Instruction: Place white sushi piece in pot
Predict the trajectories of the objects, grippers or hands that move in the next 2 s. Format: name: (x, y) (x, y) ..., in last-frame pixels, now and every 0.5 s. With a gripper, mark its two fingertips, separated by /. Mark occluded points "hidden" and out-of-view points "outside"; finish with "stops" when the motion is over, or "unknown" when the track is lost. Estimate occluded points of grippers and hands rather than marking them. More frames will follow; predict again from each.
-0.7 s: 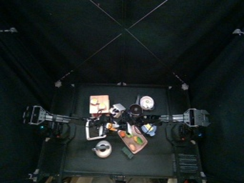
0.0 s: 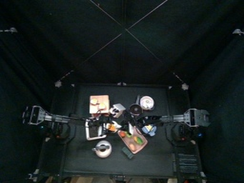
right gripper: (132, 134)/(115, 125) (140, 124)/(128, 116) (145, 115)/(139, 107) (146, 112)/(142, 104) (145, 112)/(142, 104)

